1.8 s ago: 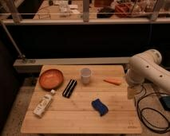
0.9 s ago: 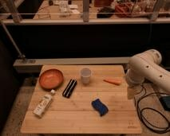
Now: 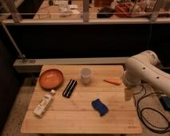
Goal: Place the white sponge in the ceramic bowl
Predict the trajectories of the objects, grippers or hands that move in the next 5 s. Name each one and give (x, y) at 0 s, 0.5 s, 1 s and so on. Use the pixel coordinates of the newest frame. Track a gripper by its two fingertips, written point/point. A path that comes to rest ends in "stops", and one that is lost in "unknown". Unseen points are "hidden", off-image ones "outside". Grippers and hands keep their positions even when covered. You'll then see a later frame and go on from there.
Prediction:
robot's right gripper: (128, 99)/(122, 80) (125, 101)/(119, 81) (122, 102)/(116, 82) (119, 103)/(113, 83) (117, 104)/(111, 84) (114, 105)/(109, 85) (112, 107)/(106, 87) (109, 108)/(104, 89) (106, 110)/(101, 91) (104, 112)/(99, 93) (103, 113)/(99, 95)

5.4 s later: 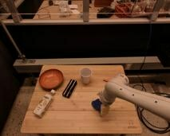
blue sponge: (100, 107) (100, 107) (100, 107) (100, 107) (100, 108) (100, 107) (99, 105) (97, 104) (95, 103) (92, 102) (88, 100)
robot's right gripper: (103, 114)/(98, 96) (102, 116)/(98, 97) (102, 117)/(97, 99) (101, 117)/(97, 101) (100, 116)/(98, 105) (99, 111)/(99, 108) (99, 111)/(99, 108) (99, 107)/(98, 104) (96, 105)/(95, 102) (92, 107)/(91, 101) (89, 103)/(89, 100)

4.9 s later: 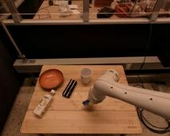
blue sponge: (89, 100) (84, 98) (79, 95) (75, 92) (71, 88) (67, 84) (64, 80) (61, 76) (59, 74) (57, 73) (57, 72)
robot's right gripper: (91, 103)/(90, 101) (86, 101)/(85, 98) (81, 98)/(81, 96) (76, 94)/(75, 92) (72, 90)/(71, 87) (67, 87)/(66, 84) (64, 83)/(63, 81) (62, 78)/(61, 76) (59, 76)/(59, 73) (58, 74)/(57, 72) (57, 74)/(56, 71)

